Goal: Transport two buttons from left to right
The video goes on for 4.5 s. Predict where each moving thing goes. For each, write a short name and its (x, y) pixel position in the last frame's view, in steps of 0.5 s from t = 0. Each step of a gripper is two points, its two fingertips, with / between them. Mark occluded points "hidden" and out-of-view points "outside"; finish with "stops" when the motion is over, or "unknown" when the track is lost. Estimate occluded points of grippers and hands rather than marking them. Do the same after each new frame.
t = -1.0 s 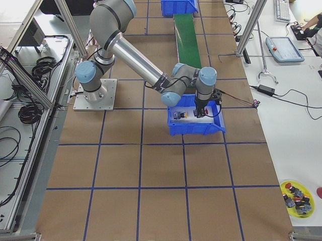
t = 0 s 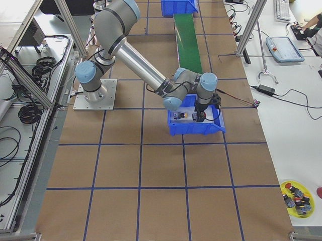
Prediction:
robot's right gripper: (197, 111)/(199, 122) (199, 105)/(202, 118) (199, 81)/(202, 94) (191, 50)/(192, 62) (177, 30)/(178, 41) (170, 26)/(171, 36) stops

